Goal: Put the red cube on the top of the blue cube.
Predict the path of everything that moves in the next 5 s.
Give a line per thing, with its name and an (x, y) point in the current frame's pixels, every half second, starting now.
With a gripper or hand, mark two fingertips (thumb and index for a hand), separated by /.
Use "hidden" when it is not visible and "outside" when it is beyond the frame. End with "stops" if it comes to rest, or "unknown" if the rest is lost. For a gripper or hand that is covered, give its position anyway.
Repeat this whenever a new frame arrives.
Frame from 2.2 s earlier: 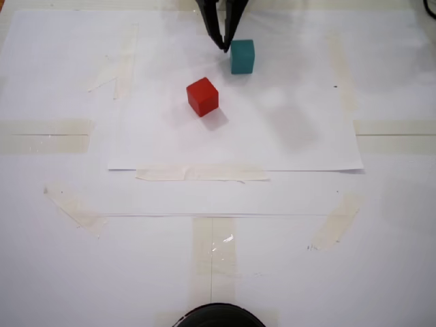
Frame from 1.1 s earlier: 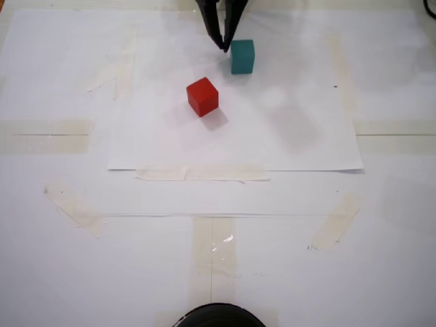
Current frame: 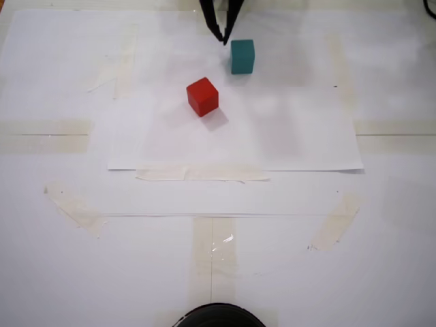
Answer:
black robot gripper: (221, 40)/(225, 44) (215, 24)/(219, 28) (209, 7)/(214, 12) (203, 18)/(208, 23) (204, 31)/(209, 35) (206, 46)/(212, 48) (202, 65)/(214, 61) (188, 87)/(219, 71) (179, 102)/(221, 81) (179, 111)/(221, 89) (184, 113)/(221, 93)

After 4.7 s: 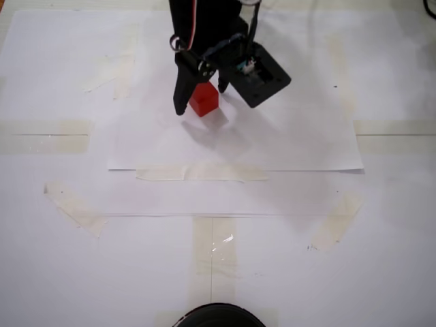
red cube: (203, 97) (203, 96) (209, 94) (212, 87) (214, 61) (222, 21) (231, 1) (242, 2) (248, 17) (247, 34) (244, 39)
black robot gripper: (180, 114)/(221, 92) (187, 112)/(221, 93) (196, 109)/(222, 93) (200, 100)/(223, 87) (200, 74)/(226, 63) (204, 30)/(236, 22) outside (230, 13)/(262, 7) (231, 28)/(261, 22) (231, 46)/(260, 40) (228, 50)/(257, 46)

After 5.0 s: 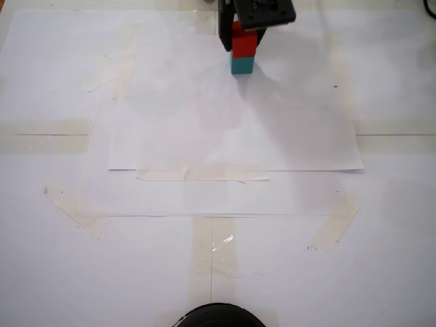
red cube: (244, 39) (243, 39) (243, 39) (243, 39) (243, 39) (243, 39) (243, 39) (243, 39) (261, 40) (238, 61) (171, 74)
blue cube: (243, 57) (243, 57) (243, 57) (243, 57) (243, 57) (243, 57) (243, 57) (243, 57) (243, 57) (209, 68) (132, 78)
black robot gripper: (228, 50)/(257, 46) (227, 51)/(256, 46) (218, 52)/(258, 46) (200, 47)/(261, 46) outside outside outside outside outside outside outside
human hand: outside outside outside outside outside outside outside (273, 32)/(249, 13) (282, 32)/(265, 28) (279, 44)/(264, 55) (306, 45)/(278, 48)

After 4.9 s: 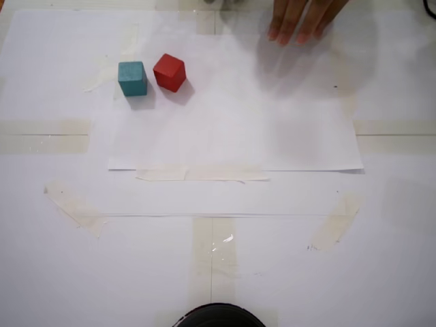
red cube: (170, 73) (178, 77) (235, 82) stops
black robot gripper: outside outside outside outside outside outside (245, 30)/(250, 34) (246, 47)/(251, 51) (237, 61)/(252, 64) (220, 69)/(254, 72) (217, 78)/(253, 82)
human hand: (317, 35)/(301, 41) (260, 86)/(186, 76) outside outside outside outside outside outside outside outside outside

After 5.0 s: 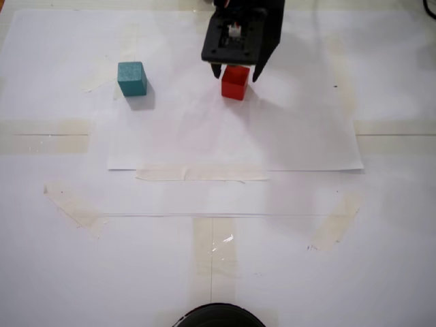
red cube: (235, 82) (235, 82) (235, 82) (236, 81) (231, 78) (201, 65) (169, 59) (141, 56) (126, 57) (122, 57) (121, 60)
black robot gripper: (217, 78)/(253, 82) (216, 82)/(253, 86) (217, 86)/(251, 89) (221, 86)/(250, 88) (218, 82)/(244, 84) (188, 68)/(214, 68) (155, 63)/(183, 64) (127, 62)/(157, 63) (112, 63)/(142, 64) (107, 63)/(138, 64) (106, 66)/(137, 67)

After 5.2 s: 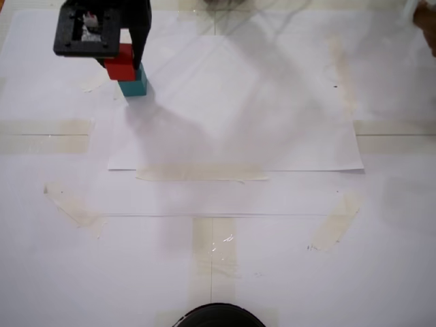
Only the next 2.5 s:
black robot gripper: (106, 67)/(136, 69) (106, 67)/(137, 69) (107, 67)/(137, 70) (107, 66)/(138, 70) (100, 51)/(150, 59) (93, 36)/(161, 47)

